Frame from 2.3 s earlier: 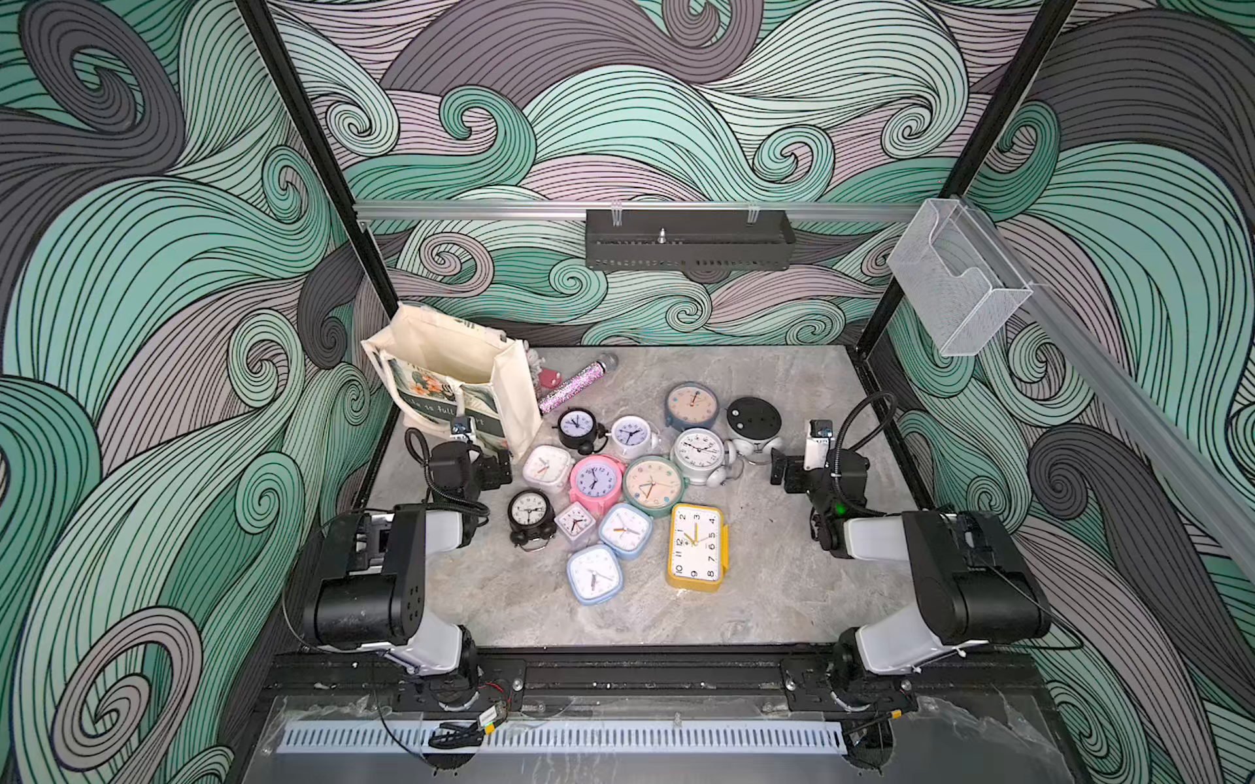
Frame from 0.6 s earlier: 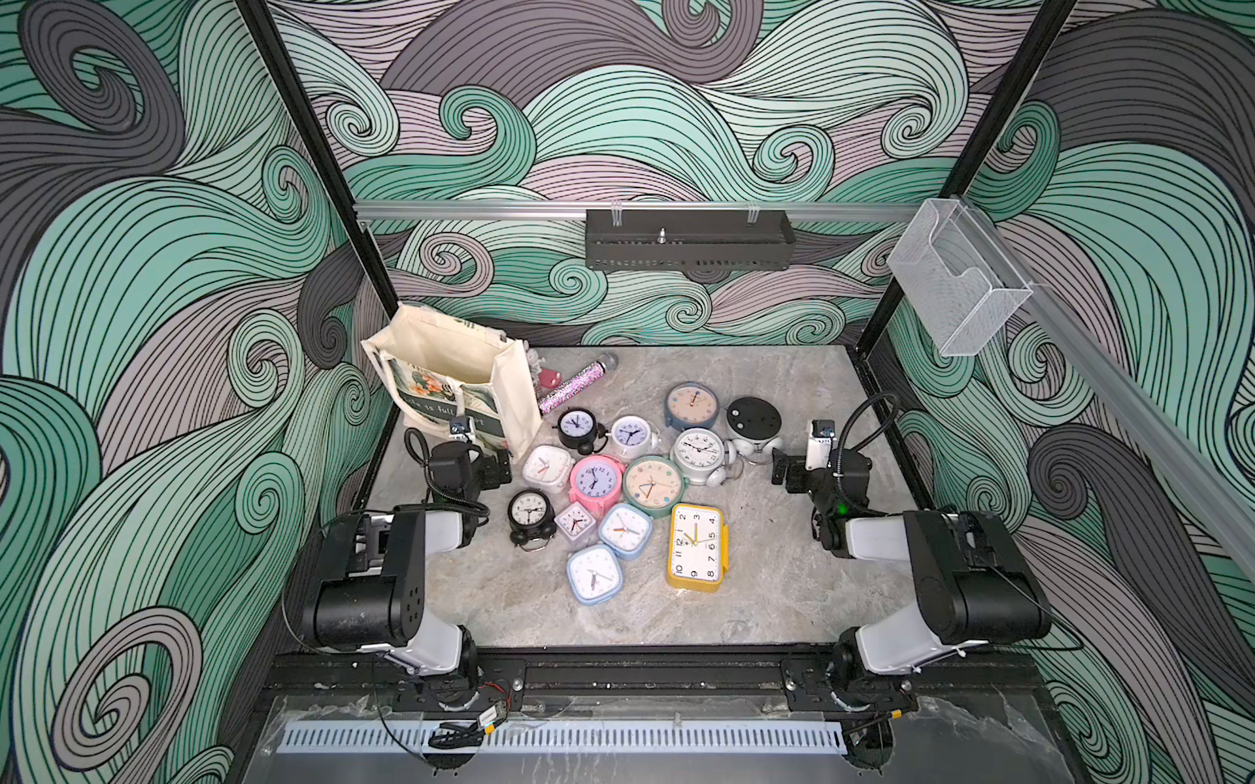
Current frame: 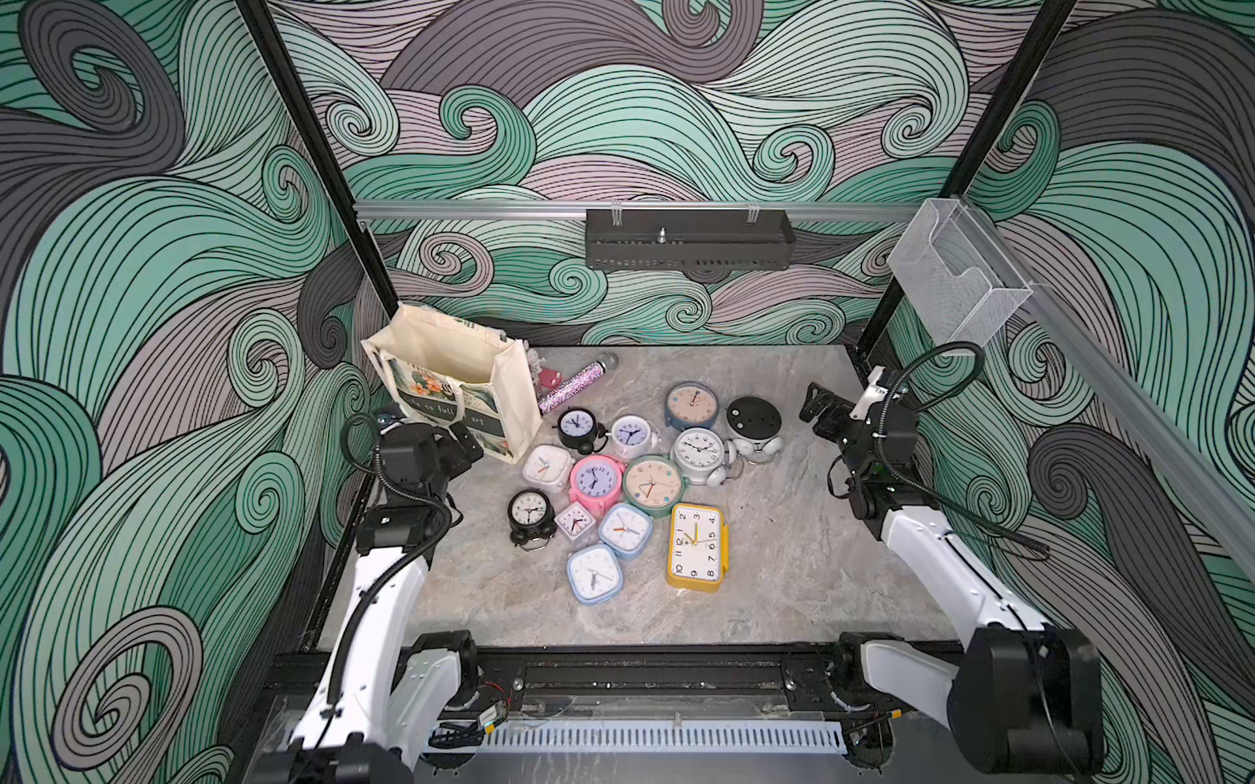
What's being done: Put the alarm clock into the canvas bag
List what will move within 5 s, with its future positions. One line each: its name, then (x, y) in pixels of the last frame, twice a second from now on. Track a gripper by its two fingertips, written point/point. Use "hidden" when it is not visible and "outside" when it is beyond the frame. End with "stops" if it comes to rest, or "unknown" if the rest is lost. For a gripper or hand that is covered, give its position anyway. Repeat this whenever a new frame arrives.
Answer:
cream canvas tote bag: (457, 382) (457, 382) (459, 384) (462, 389) (468, 402) (473, 415) (472, 424) (458, 427) (444, 431) stops
robot's left gripper: (416, 456)/(463, 428) (422, 429)/(465, 388) (455, 409)/(481, 365) (467, 405)/(483, 371) (460, 396)/(461, 394) (451, 428)/(453, 427) (454, 458)/(457, 456) (392, 473)/(441, 439) (371, 420)/(423, 381) (520, 378)/(565, 361) (614, 434)/(648, 431)
robot's right gripper: (812, 386)/(857, 406) (817, 365)/(839, 399) (756, 398)/(795, 417) (724, 416)/(768, 421) (724, 419)/(768, 423) (728, 442)/(776, 445) (734, 450)/(785, 453) (731, 451)/(782, 454) (740, 444)/(791, 452) (770, 457)/(799, 477) (763, 456)/(779, 475)

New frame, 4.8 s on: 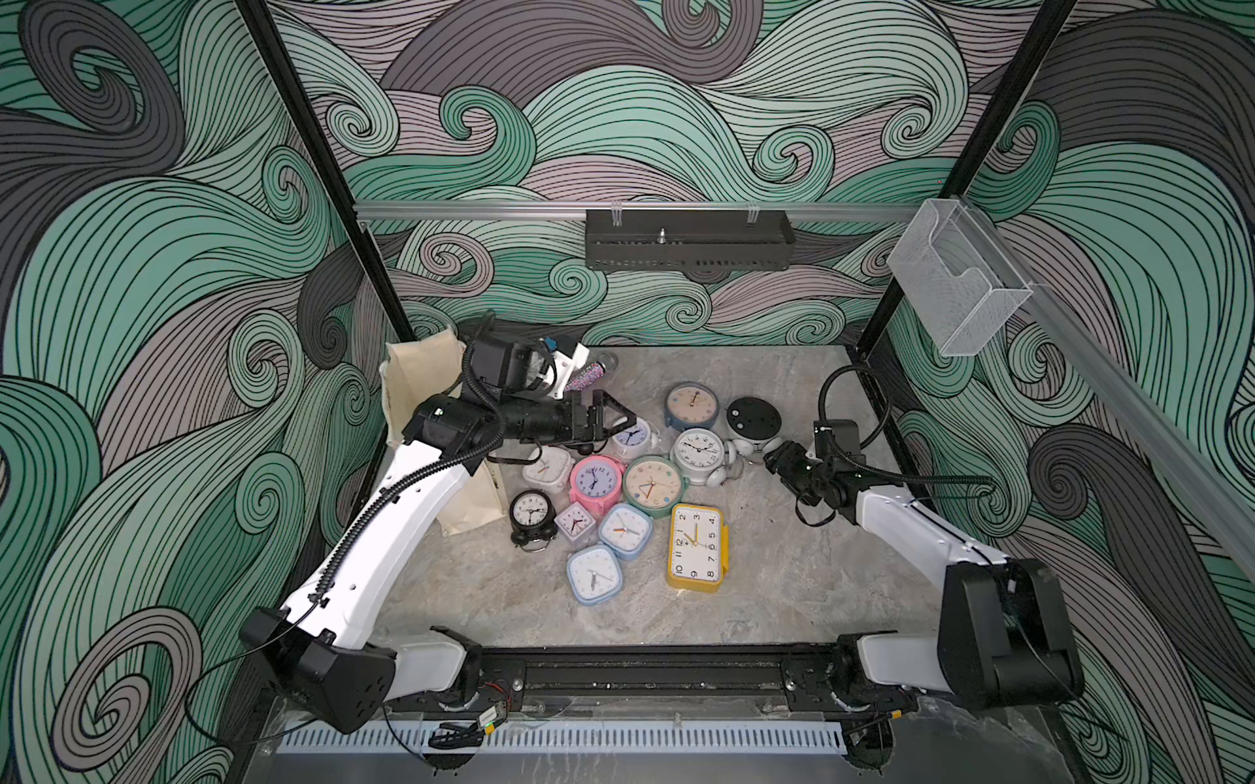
white alarm clock with black disc: (753, 425) (753, 425) (751, 423) (749, 419) (768, 421) (778, 434) (759, 438) (746, 440) (740, 439) (733, 437) (715, 419)
robot's left gripper: (596, 424)/(632, 418) (617, 447)/(651, 446) (617, 454)/(653, 453) (614, 452)/(651, 452) (611, 450)/(649, 450) (642, 458)/(678, 473) (695, 457)/(721, 504) (714, 434)/(744, 482) (711, 430)/(738, 465) (716, 442)/(734, 466) (698, 443)/(718, 465)
robot's right gripper: (766, 457)/(786, 477) (761, 457)/(772, 473) (757, 452)/(764, 463) (763, 453)/(764, 455) (783, 428)/(784, 430) (793, 426)/(794, 428) (777, 430)/(778, 432) (765, 436)/(766, 438) (760, 432)/(760, 434) (752, 429)/(753, 431) (741, 401)/(749, 427)

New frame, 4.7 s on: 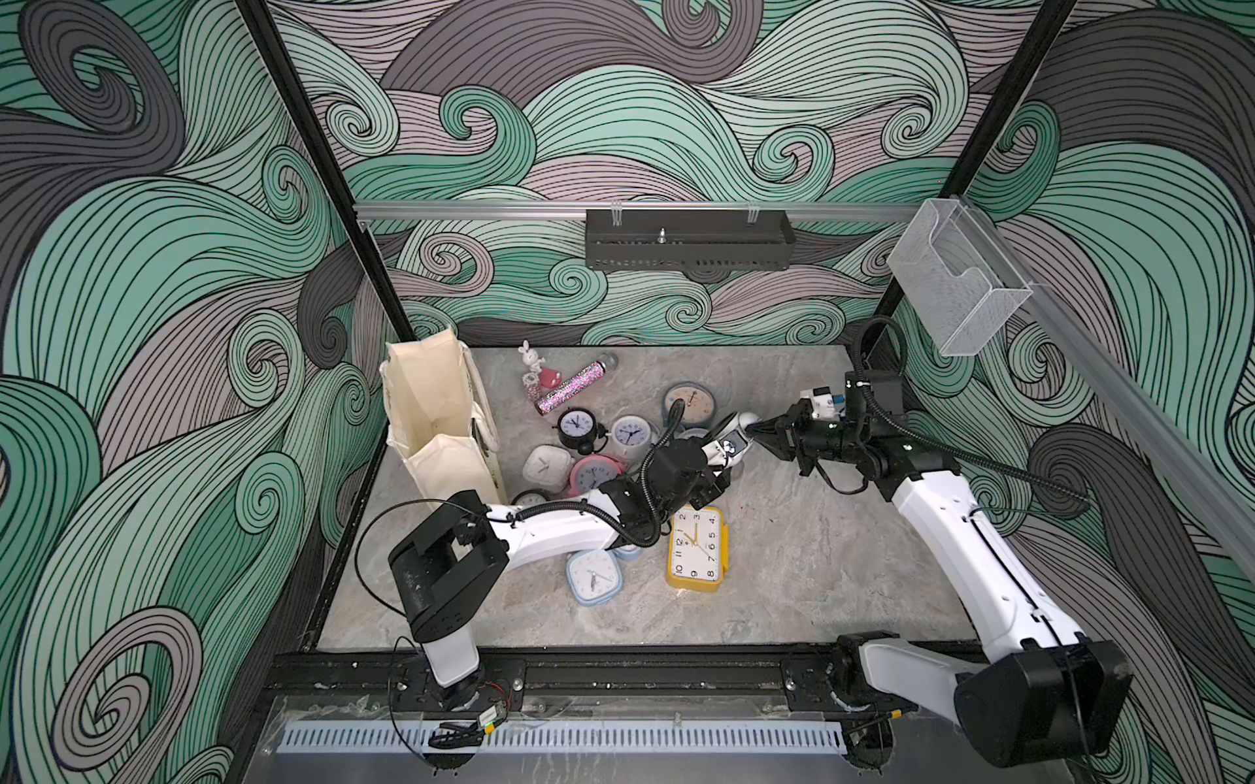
white alarm clock with black disc: (730, 437) (705, 408) (548, 370) (459, 369) (435, 392) (452, 409) hidden hidden (463, 421) hidden hidden
robot's left gripper: (711, 443)/(729, 467) (681, 433)/(705, 453) (516, 367)/(550, 366) (426, 399)/(457, 386) (418, 386)/(446, 373) (440, 404)/(466, 393) (455, 440)/(479, 430) (448, 446)/(474, 436) (421, 434)/(470, 415) (410, 401)/(465, 385) (423, 409)/(476, 393)
robot's right gripper: (748, 429)/(749, 431) (742, 380)/(758, 419) (751, 398)/(777, 426) (727, 425)/(758, 446) (720, 442)/(752, 461) (715, 439)/(745, 457) (711, 439)/(740, 456) (711, 442)/(741, 459) (715, 443)/(747, 460) (732, 444)/(763, 464) (737, 448)/(769, 470)

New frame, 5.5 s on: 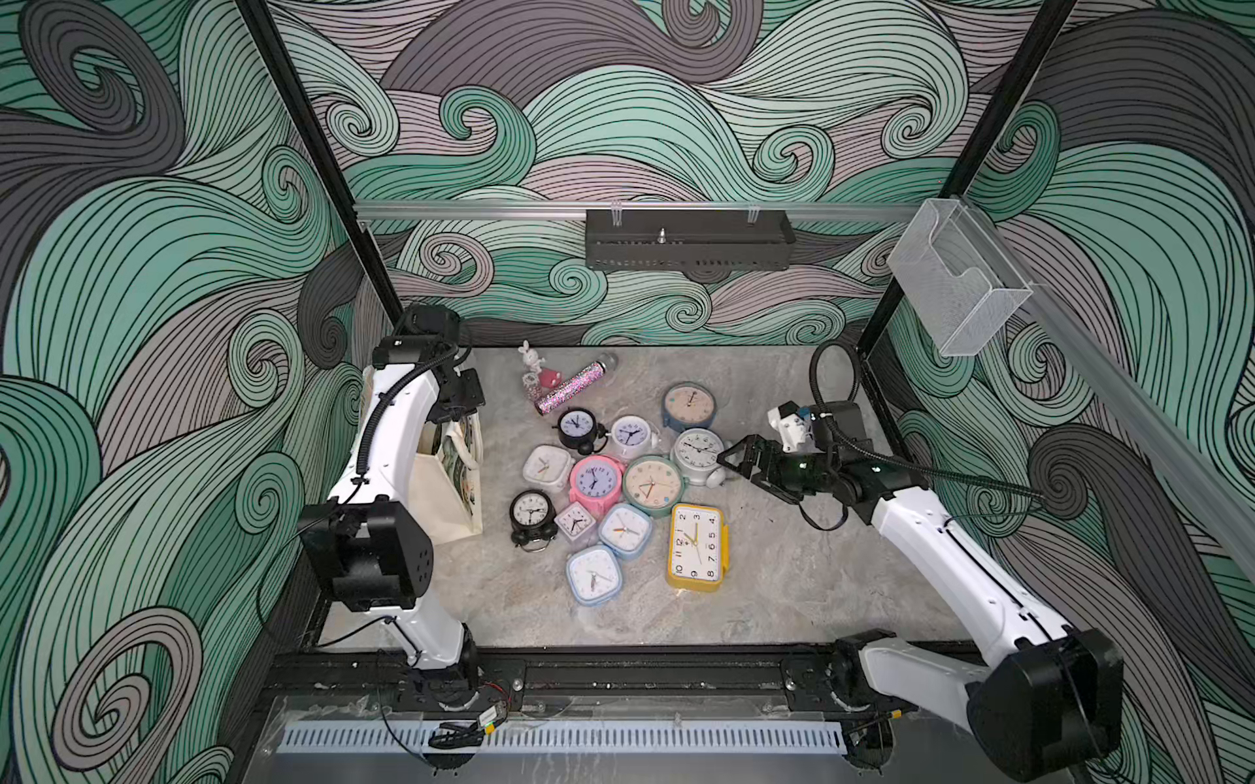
cream canvas tote bag: (426, 443) (441, 436) (457, 430) (464, 423) stops
white twin-bell alarm clock: (704, 455) (704, 455) (704, 455) (704, 455) (704, 455) (704, 455) (702, 455) (706, 451) (730, 439) stops
robot's left gripper: (457, 413)/(469, 409) (492, 393)/(493, 393) (489, 403)/(520, 398) (451, 373)/(507, 359) (588, 393)/(629, 392) (626, 458)/(659, 461) (627, 453)/(660, 457) (624, 453)/(659, 456) (632, 461)/(670, 464) (677, 471)/(706, 514) (707, 439)/(730, 489)
robot's right gripper: (719, 459)/(751, 479) (717, 452)/(747, 470) (724, 452)/(757, 471) (745, 449)/(777, 473) (744, 456)/(768, 478) (734, 465)/(745, 478) (731, 465)/(734, 469) (735, 457)/(736, 458) (753, 428)/(754, 430) (762, 435)/(763, 436) (759, 437)/(760, 440)

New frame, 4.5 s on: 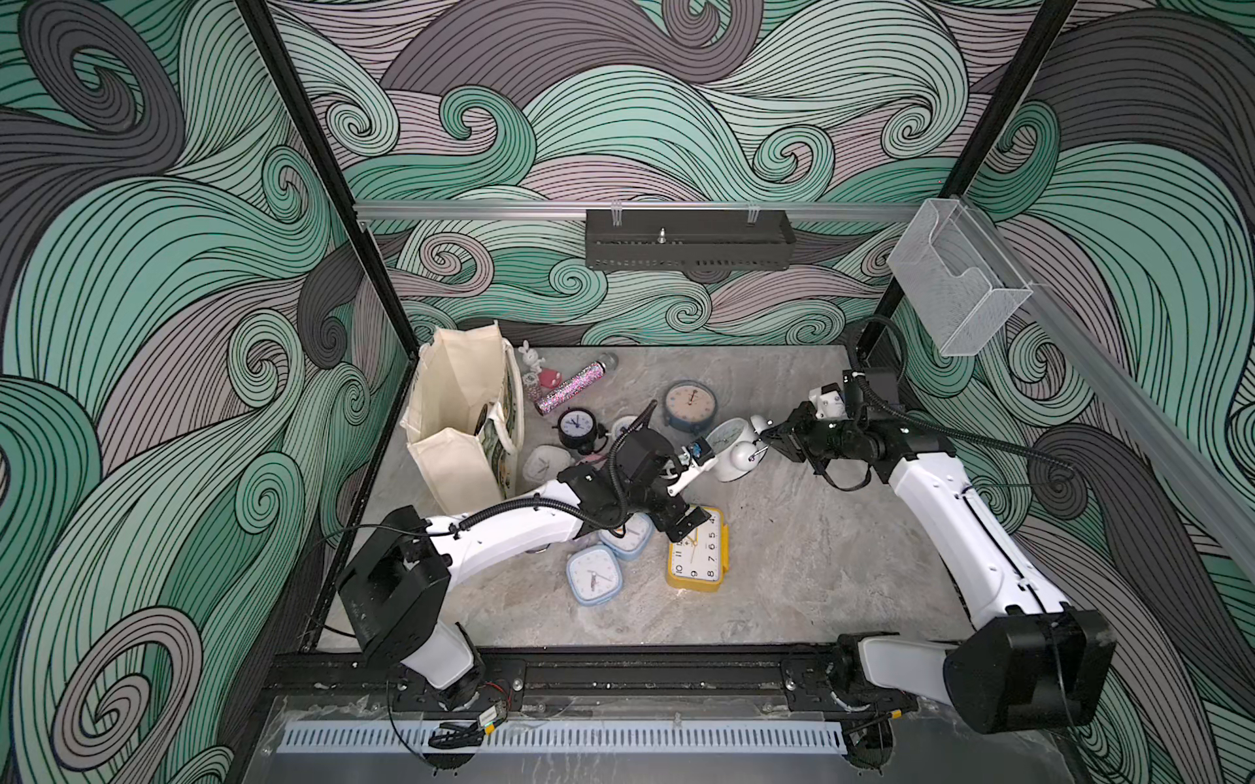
white twin-bell alarm clock: (735, 447) (732, 445) (729, 443) (723, 443) (704, 435) (663, 372) hidden (455, 390) (457, 390) hidden hidden
robot's left gripper: (677, 471)/(706, 514) (707, 439)/(730, 489) (713, 437)/(732, 473) (711, 440)/(728, 469) (692, 439)/(710, 463) (605, 360)/(637, 372) (438, 376)/(475, 374) (429, 377)/(463, 374) (425, 358)/(460, 354) (441, 398)/(471, 398) (444, 422)/(473, 424)
robot's right gripper: (762, 435)/(763, 436) (759, 437)/(760, 440) (757, 434)/(758, 436) (754, 430)/(755, 432) (746, 393)/(758, 432) (758, 396)/(780, 429) (721, 420)/(747, 446) (704, 439)/(732, 460) (702, 439)/(729, 458) (696, 448)/(723, 465) (695, 455)/(721, 471)

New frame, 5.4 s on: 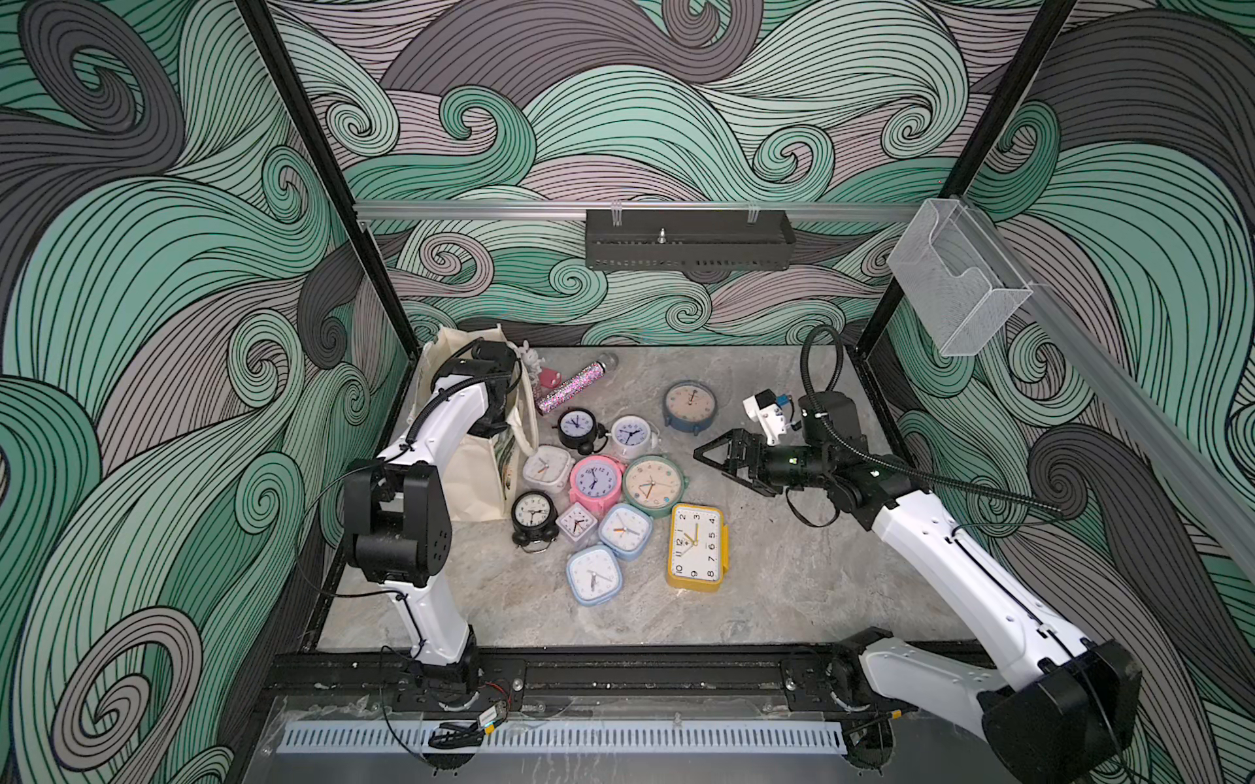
yellow rectangular alarm clock: (696, 545) (696, 545) (696, 545) (696, 545) (696, 545) (701, 537) (711, 521) (718, 510) (723, 507) (730, 487) (731, 465)
robot's left gripper: (451, 439)/(481, 441) (439, 440)/(489, 441) (437, 421)/(492, 415) (446, 391)/(504, 381) (581, 474)/(628, 496) (628, 538)/(663, 565) (651, 540)/(684, 565) (676, 542)/(702, 557) (691, 548)/(706, 554) (689, 484)/(703, 488) (674, 458)/(694, 463)
robot's right gripper: (695, 455)/(721, 471) (697, 458)/(727, 474) (706, 475)/(744, 492) (707, 521)/(752, 534) (709, 538)/(736, 545) (722, 534)/(729, 536) (743, 513)/(748, 516) (752, 491)/(773, 509) (745, 478)/(784, 507) (751, 476)/(793, 504) (760, 488)/(792, 507)

